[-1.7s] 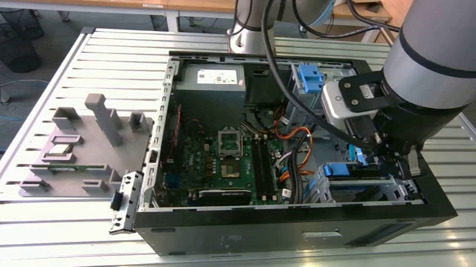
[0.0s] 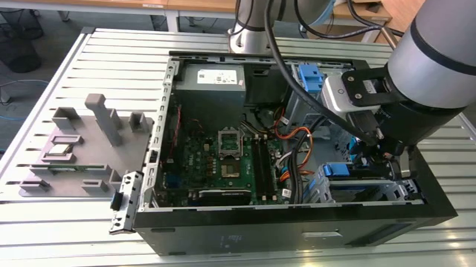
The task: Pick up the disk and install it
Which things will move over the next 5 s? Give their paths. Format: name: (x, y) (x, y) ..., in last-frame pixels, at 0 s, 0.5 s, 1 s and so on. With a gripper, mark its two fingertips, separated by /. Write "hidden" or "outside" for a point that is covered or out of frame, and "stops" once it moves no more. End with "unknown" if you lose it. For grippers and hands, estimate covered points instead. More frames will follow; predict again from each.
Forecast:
gripper: (359, 153)/(362, 161) (358, 153)/(362, 161) (358, 153)/(361, 161) (358, 153)/(361, 161) (358, 153)/(361, 161) (359, 152)/(362, 161) (359, 152)/(362, 161) (359, 152)/(362, 161) (362, 152)/(365, 161) (367, 152)/(370, 160) (372, 152)/(376, 160)

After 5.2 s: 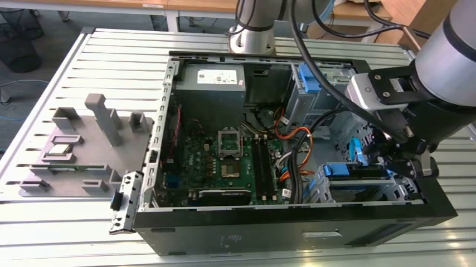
gripper: (374, 152)/(377, 160) (377, 152)/(380, 160) (380, 152)/(384, 160) (384, 152)/(388, 160) (387, 151)/(390, 159) (388, 150)/(392, 158) (391, 150)/(395, 158) (394, 150)/(398, 158) (397, 150)/(401, 158) stops

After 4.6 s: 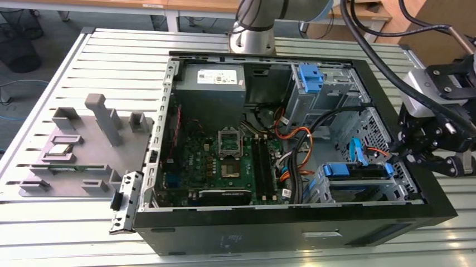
gripper: (400, 150)/(404, 158) (400, 151)/(403, 159) (399, 152)/(402, 160) (398, 152)/(402, 161) (397, 153)/(401, 161) (397, 153)/(400, 162) (397, 153)/(400, 162) (397, 155)/(399, 160) (397, 155)/(399, 160) (397, 155)/(399, 160) (391, 156)/(393, 160)

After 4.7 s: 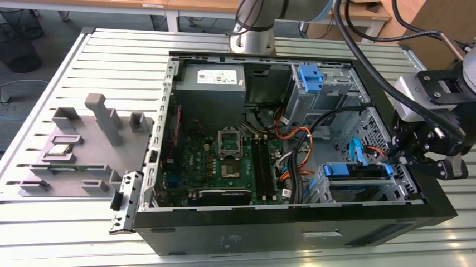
gripper: (395, 156)/(397, 160) (389, 155)/(391, 160) (388, 155)/(390, 159) (388, 155)/(390, 159) (388, 155)/(389, 159) (387, 153)/(390, 161) (385, 150)/(391, 162) (389, 146)/(394, 159) (389, 146)/(395, 158) (381, 147)/(386, 159) (378, 147)/(383, 159)

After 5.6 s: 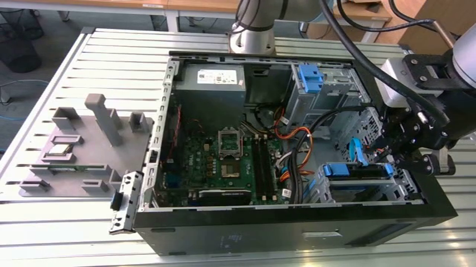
gripper: (379, 147)/(384, 159) (379, 147)/(384, 159) (379, 147)/(384, 159) (381, 147)/(385, 159) (387, 147)/(391, 159) (392, 146)/(396, 158) (395, 146)/(400, 158) stops

